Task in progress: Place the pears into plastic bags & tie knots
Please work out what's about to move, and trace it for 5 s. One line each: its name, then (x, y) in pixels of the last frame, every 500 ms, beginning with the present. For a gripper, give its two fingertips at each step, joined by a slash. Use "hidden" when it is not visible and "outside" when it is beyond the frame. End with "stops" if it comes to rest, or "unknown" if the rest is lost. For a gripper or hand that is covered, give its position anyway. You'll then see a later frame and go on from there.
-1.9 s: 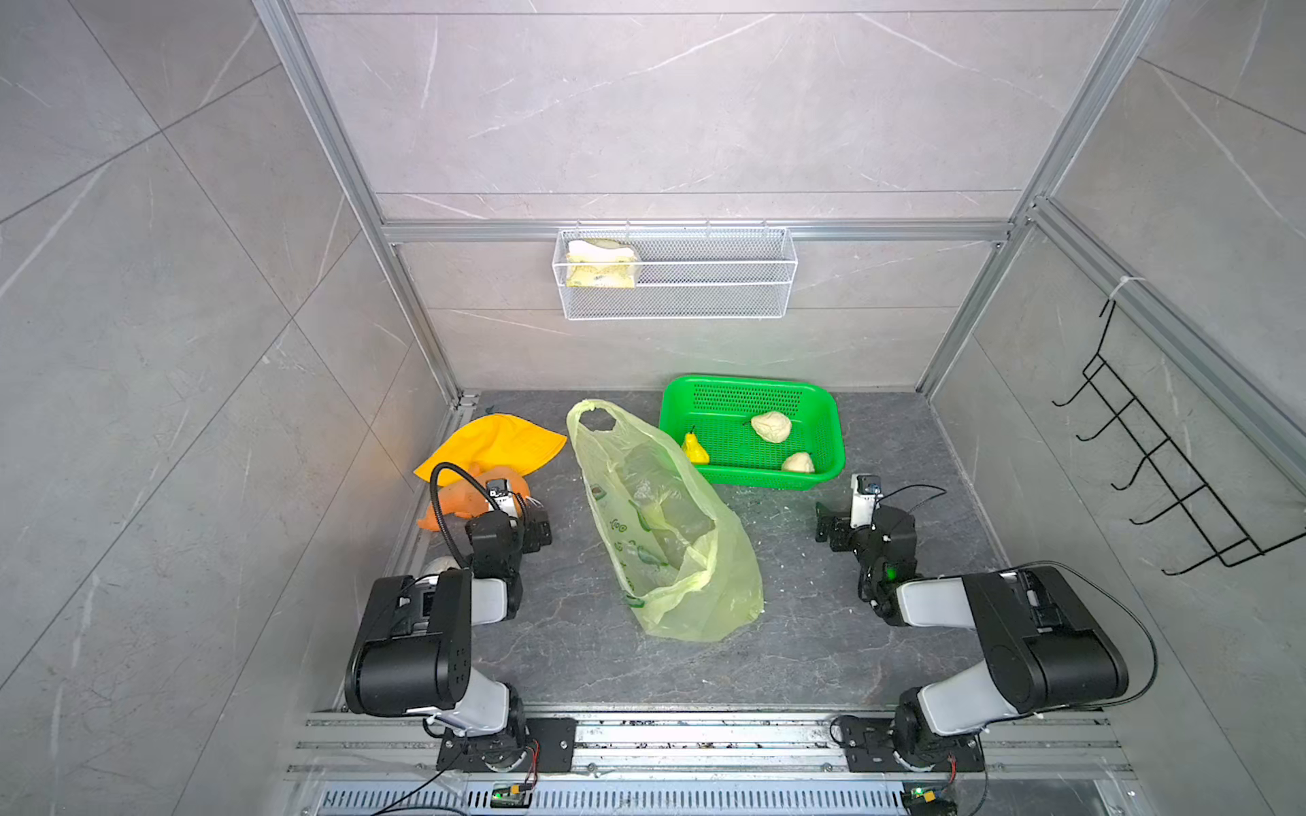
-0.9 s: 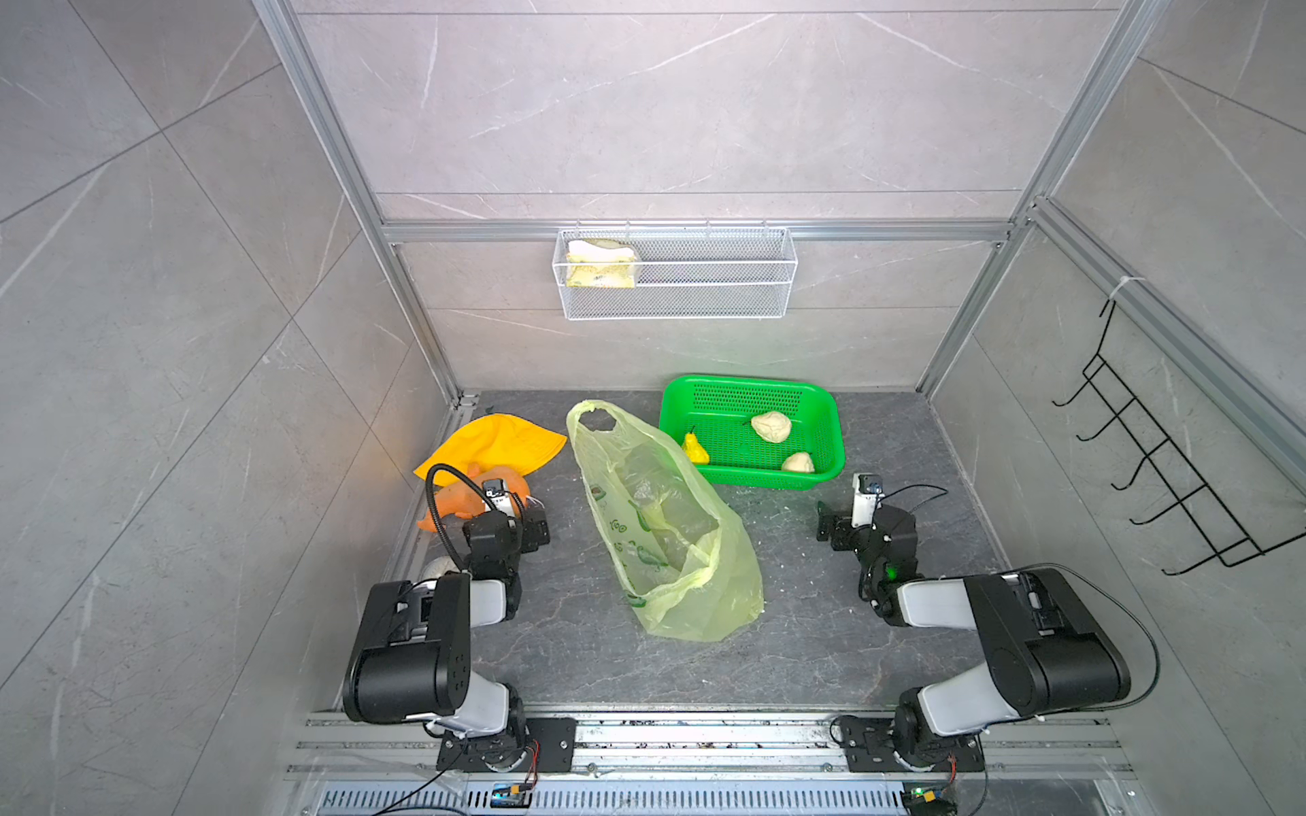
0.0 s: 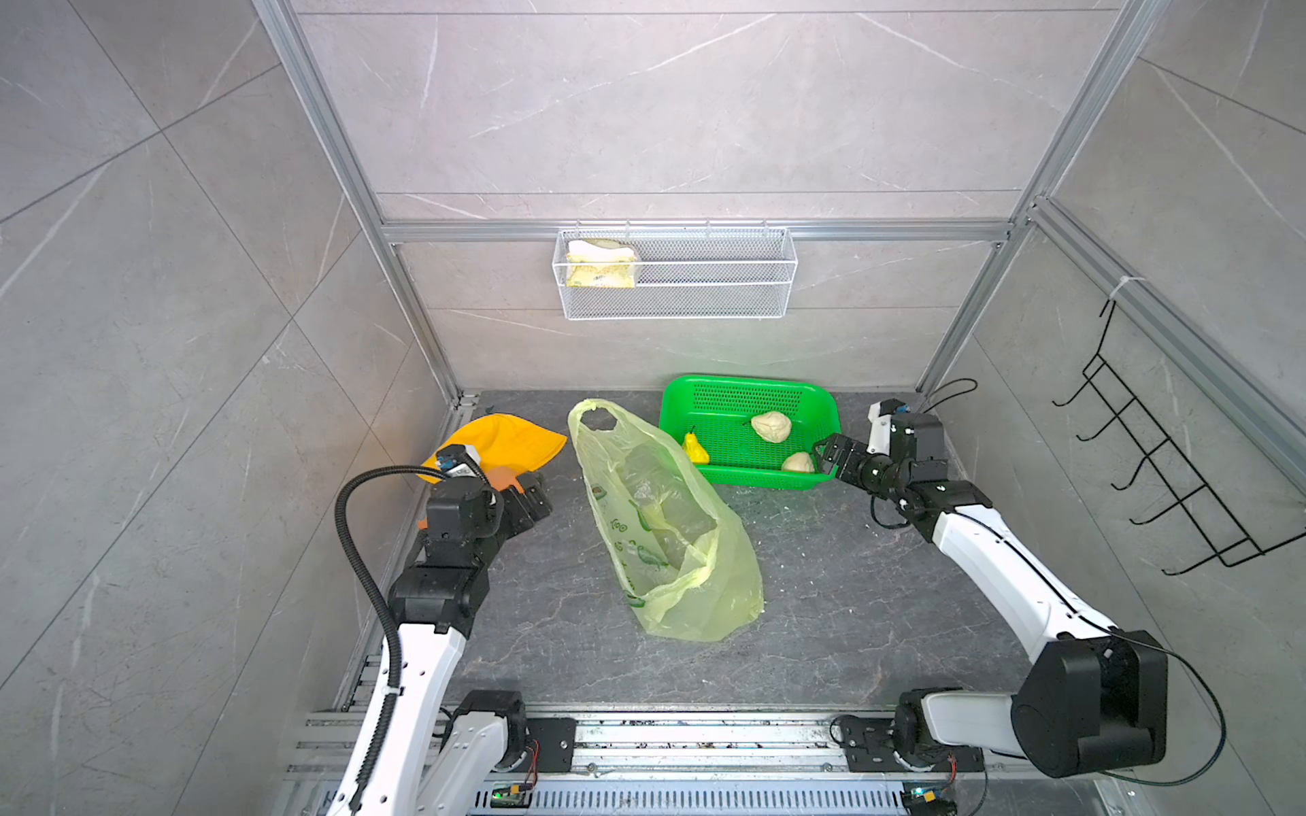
translucent green plastic bag: (669, 530) (669, 530) (650, 521) (627, 503) (637, 501) (642, 502) (649, 502) (659, 502) stops
green plastic basket: (751, 430) (751, 430) (767, 443) (786, 460) stops
yellow pear: (696, 449) (696, 449) (704, 457) (721, 469) (724, 471) (724, 471) (721, 406) (655, 486) (629, 510) stops
large pale pear: (771, 426) (771, 426) (776, 431) hidden hidden hidden (800, 447) hidden (800, 447) (797, 447) (765, 419)
small pale pear: (798, 463) (798, 463) (808, 479) (833, 503) stops
robot's left gripper: (492, 503)/(542, 478) (574, 528)/(613, 515) (577, 514)/(578, 514) (563, 491)/(565, 491) (580, 490)/(581, 489) (584, 490)/(586, 490) (593, 489)/(595, 489) (606, 481)/(608, 480) stops
robot's right gripper: (814, 447)/(855, 463) (781, 419)/(828, 431) (779, 460)/(824, 471) (789, 462)/(835, 475) (706, 458)/(746, 458) (714, 472)/(732, 472) (734, 400)/(749, 399) (626, 447)/(660, 435) (769, 395)/(814, 407) (782, 445)/(818, 458) (778, 437)/(803, 445)

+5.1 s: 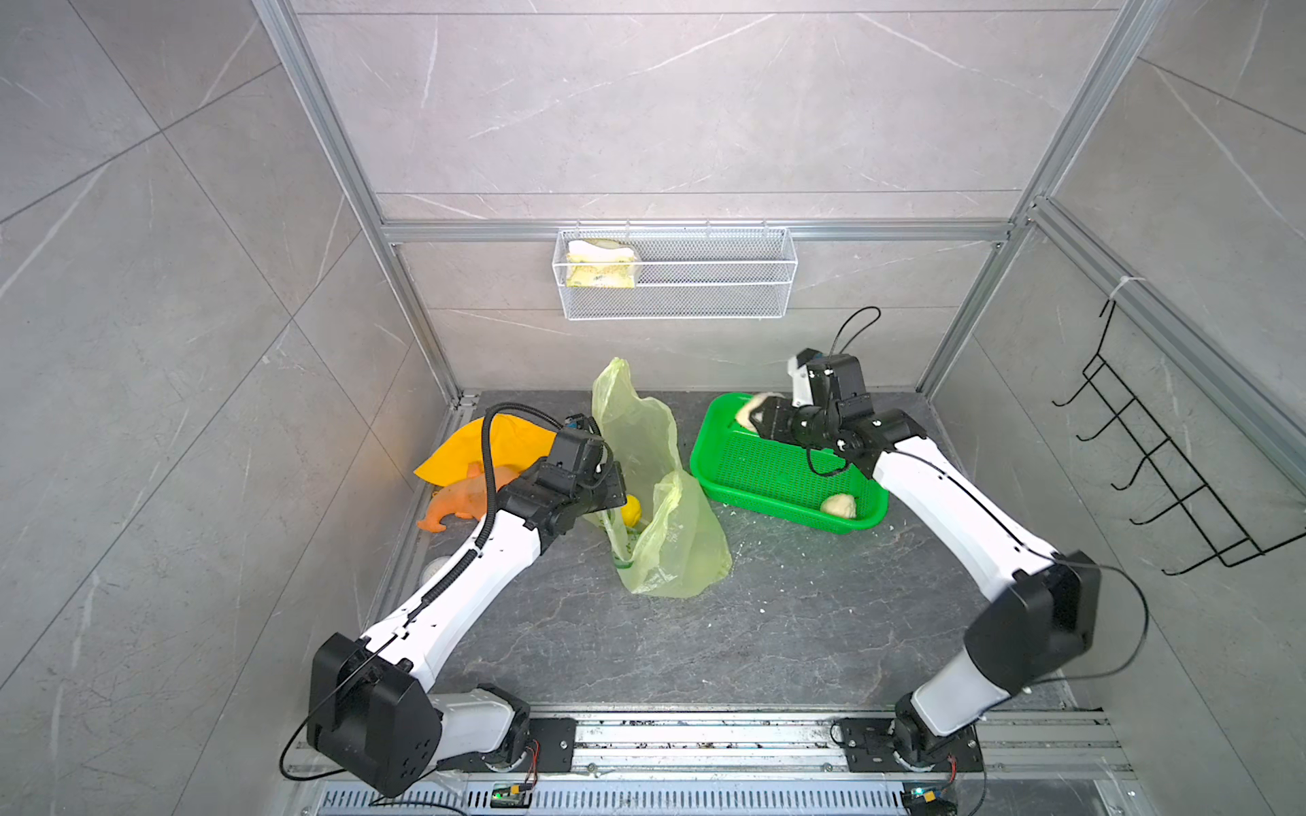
translucent green plastic bag: (661, 492) (663, 493) (663, 496) (663, 494) (663, 494) (663, 494) (663, 494) (661, 494) (663, 500) (686, 494) (689, 496)
yellow pear: (629, 508) (630, 510) (635, 506) (638, 486) (639, 479) (639, 479) (639, 479) (637, 478) (635, 479) hidden hidden
large pale pear: (757, 412) (658, 459) (669, 490) (672, 487) (673, 486) (673, 486) (673, 486) (670, 486) (668, 489) stops
small pale pear: (839, 508) (839, 508) (839, 508) (839, 508) (826, 505) (746, 439) (658, 420) (647, 512) (645, 535) (667, 557) (668, 558)
robot's left gripper: (612, 483)/(614, 483) (619, 484)/(621, 484) (620, 484)/(622, 484) (622, 481)/(623, 481) (622, 481)/(623, 481) (624, 480)/(626, 480) (626, 479)/(627, 479) (621, 481)/(623, 481) (620, 487)/(622, 486) (644, 512)/(669, 507) (593, 467)/(648, 467)
robot's right gripper: (753, 417)/(778, 422) (633, 430)/(673, 423) (787, 424)/(837, 436) (815, 491)/(865, 501) (814, 504)/(838, 511) (762, 410)/(785, 416) (638, 406)/(670, 407) (683, 440)/(732, 437) (644, 491)/(679, 488) (736, 422)/(737, 422) (745, 435)/(746, 435)

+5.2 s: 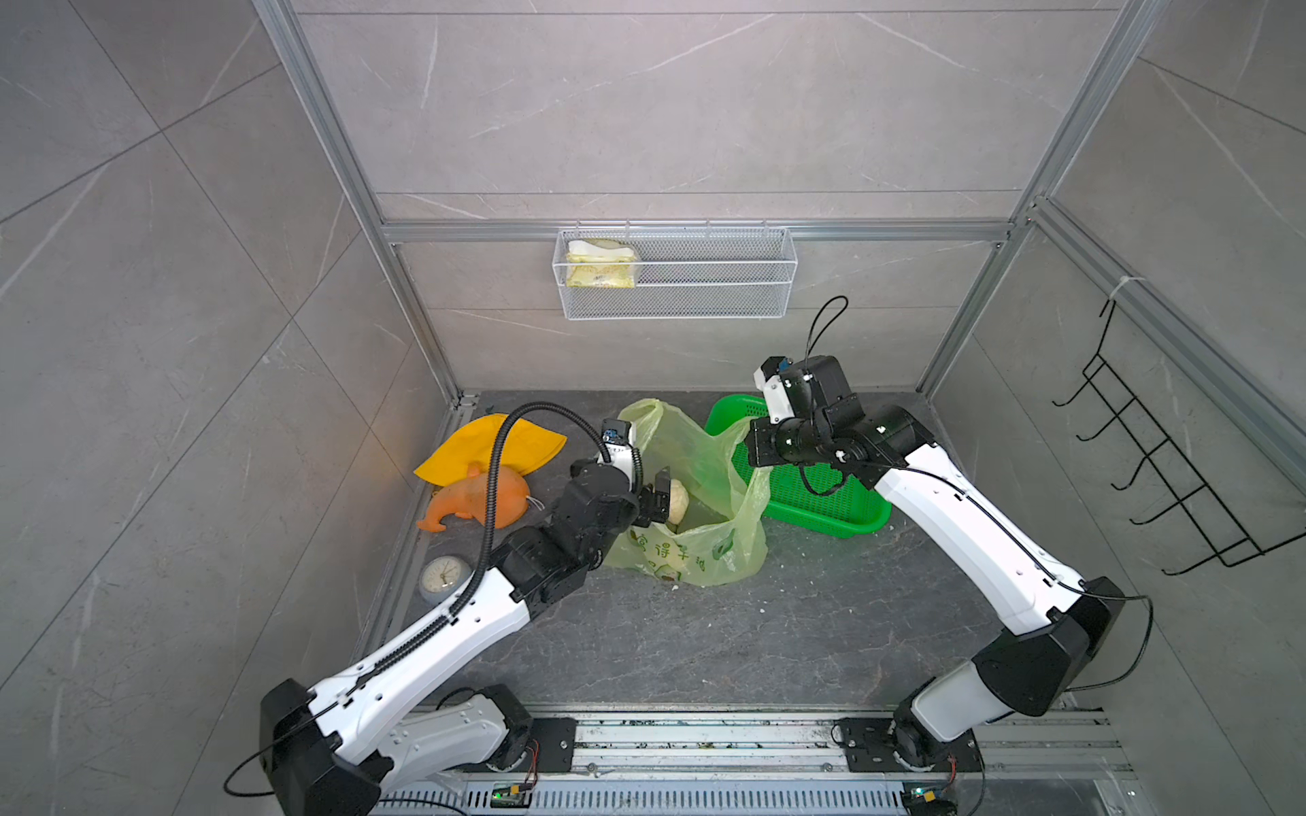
yellow pear: hidden (631, 524) (624, 525) (624, 526) (628, 529) (641, 539) (649, 551) (649, 550) (647, 545) stops
large pale pear: (669, 500) (671, 498) (671, 500) (671, 502) (674, 505) (682, 516) stops
robot's left gripper: (607, 460)/(664, 470) (625, 448)/(627, 448) (625, 448)/(626, 448) (629, 450)/(630, 450) (626, 454)/(638, 455) (581, 427)/(639, 456) (620, 408)/(665, 449) (630, 421)/(670, 462) (663, 461)/(677, 473) (647, 449)/(678, 466) (662, 441)/(672, 446)
robot's right gripper: (747, 440)/(748, 440) (730, 435)/(764, 431) (653, 402)/(691, 388) (628, 421)/(662, 410) (639, 420)/(640, 420) (653, 425)/(653, 424) (655, 437)/(656, 436) (654, 439)/(654, 438) (653, 419)/(653, 418) stops

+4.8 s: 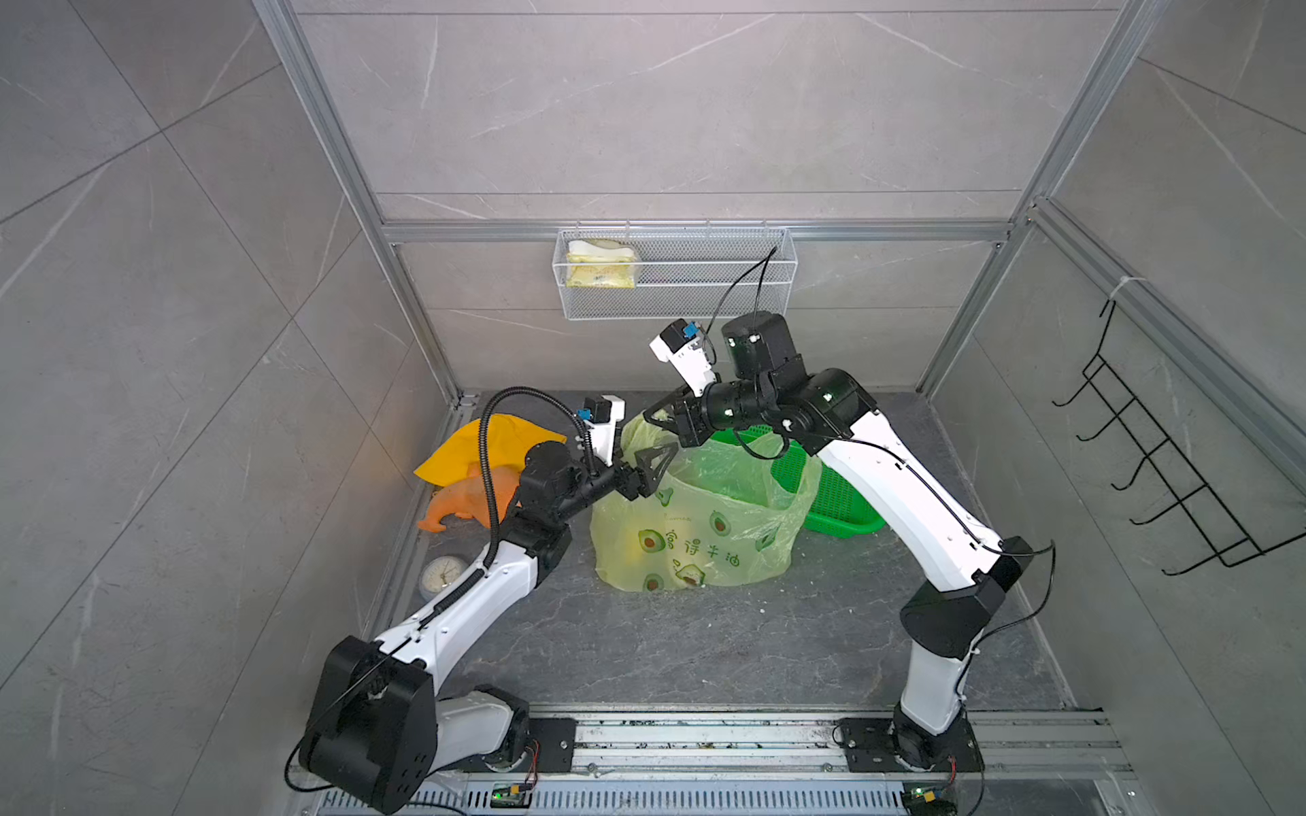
robot's left gripper: (646, 430)/(676, 446) (668, 444)/(670, 445) (663, 451)/(664, 452) (654, 458)/(655, 459) (657, 444)/(658, 445) stops
robot's right gripper: (646, 416)/(646, 416) (645, 416)/(657, 408) (786, 436)/(840, 441) (793, 404)/(794, 404) (736, 403)/(737, 403) (694, 427)/(745, 404) (778, 473)/(822, 464) (744, 453)/(775, 447) (752, 442)/(773, 434) (767, 446)/(782, 440) (766, 437)/(766, 437)

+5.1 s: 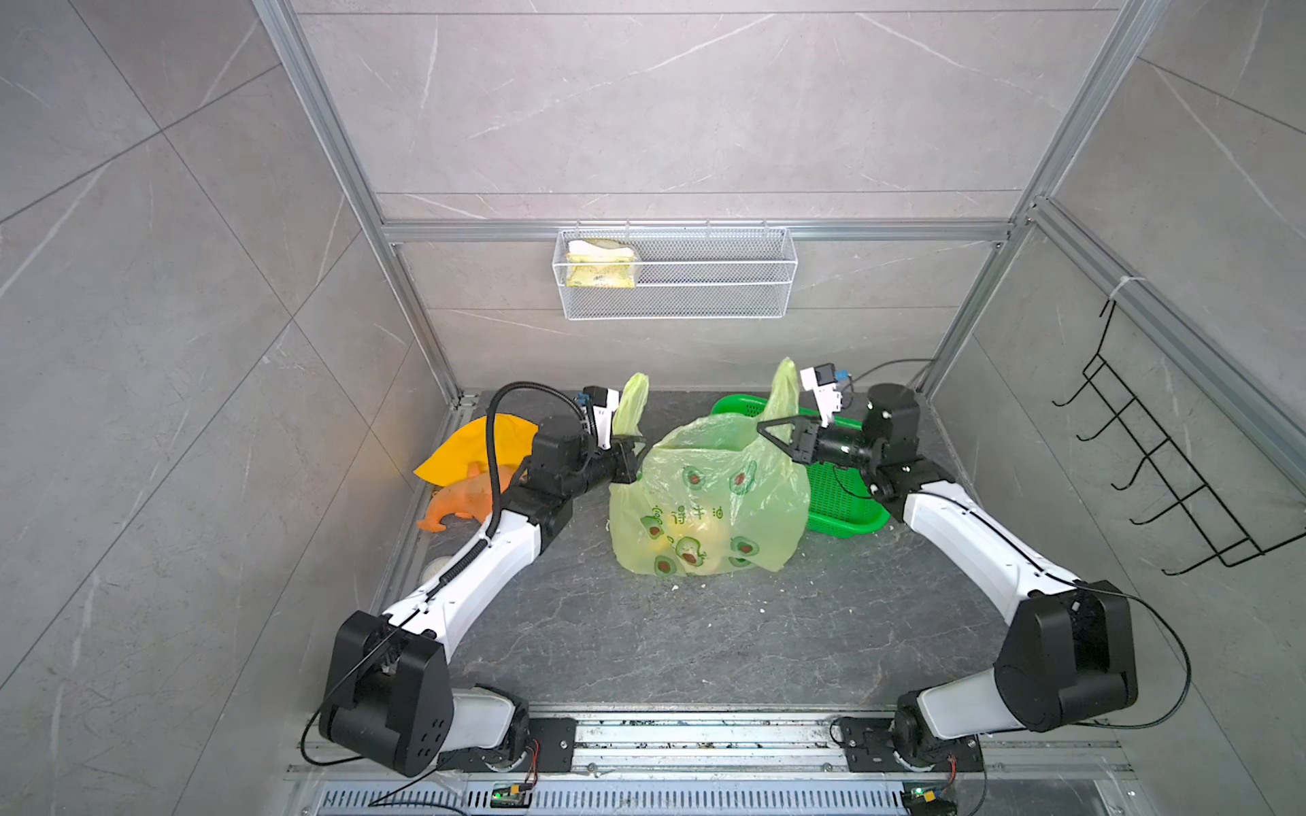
translucent green plastic bag: (708, 490) (689, 491) (686, 519) (683, 525) (682, 524) (682, 528) (683, 530) (688, 529) stops
yellow pear: (657, 524) (647, 523) (644, 541) stops
small pale pear: (694, 551) (677, 548) (676, 567) (674, 572) (673, 572) (672, 575) (673, 577) (677, 576) stops
robot's left gripper: (650, 442)/(651, 442) (680, 459)/(681, 459) (686, 487)/(697, 489) (667, 471)/(683, 477) (672, 461)/(684, 466) (677, 469)/(678, 469) (687, 471)/(687, 471) (685, 472)/(687, 474) (686, 477)/(687, 477) (689, 477)/(690, 478) (688, 466)/(689, 467)
robot's right gripper: (756, 427)/(757, 427) (706, 465)/(707, 464) (707, 479)/(708, 478) (701, 478)/(701, 477) (684, 484)/(685, 483) (697, 474)/(715, 450) (646, 440)/(666, 430) (675, 431)/(676, 431) (695, 426)/(704, 425) (673, 403)/(689, 400) (703, 400)/(704, 400)

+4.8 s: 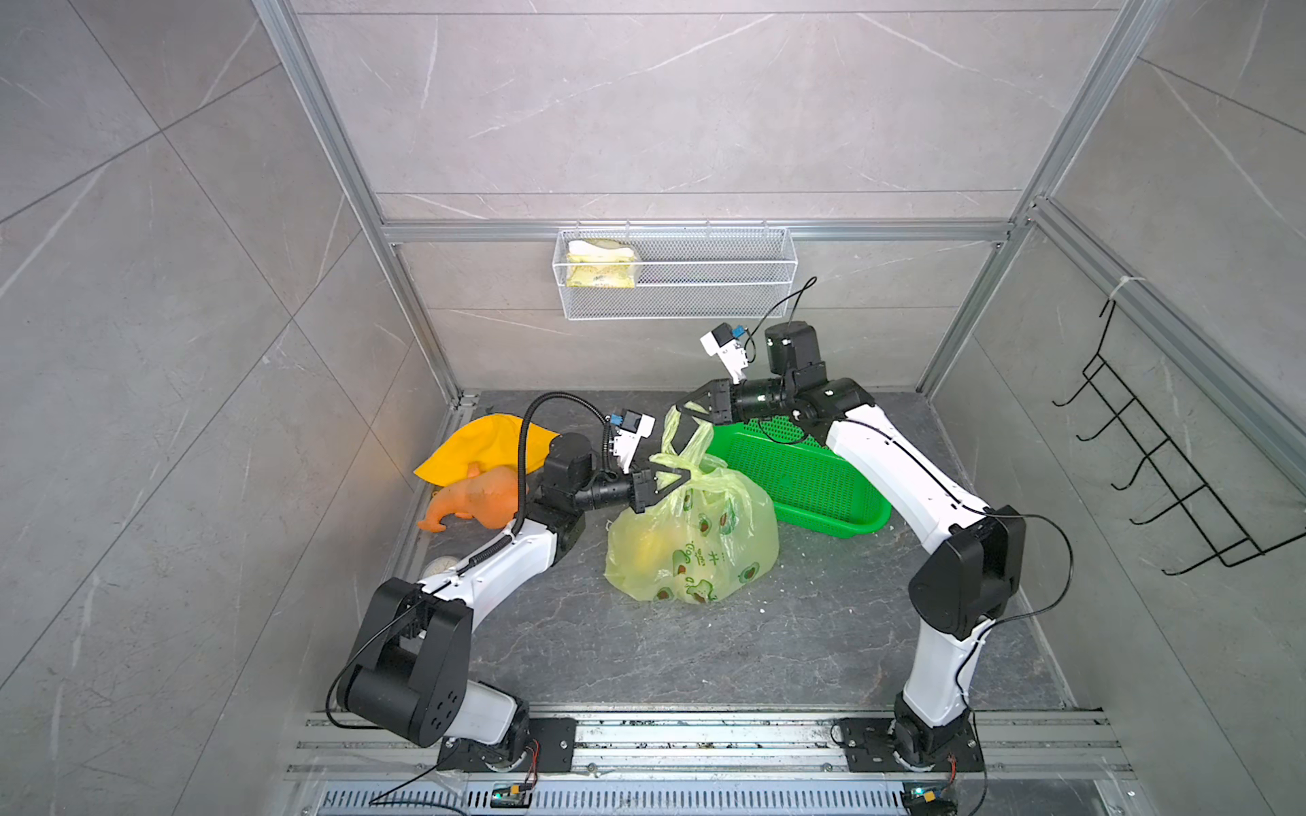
robot's left gripper: (688, 475)/(689, 476) (690, 465)/(690, 465) (693, 476)/(694, 476) (686, 483)/(690, 484) (688, 489)/(694, 491) (702, 487)/(712, 493) (707, 514)/(709, 515) (703, 506)/(704, 507) (703, 499)/(704, 500) stops
robot's right gripper: (678, 406)/(679, 406) (725, 435)/(726, 435) (706, 509)/(707, 509) (695, 506)/(696, 505) (704, 512)/(705, 512) (710, 519)/(711, 519) (712, 524)/(713, 524) (718, 521)/(750, 522) (703, 504)/(721, 533) (692, 477)/(703, 507) (680, 471)/(682, 479)

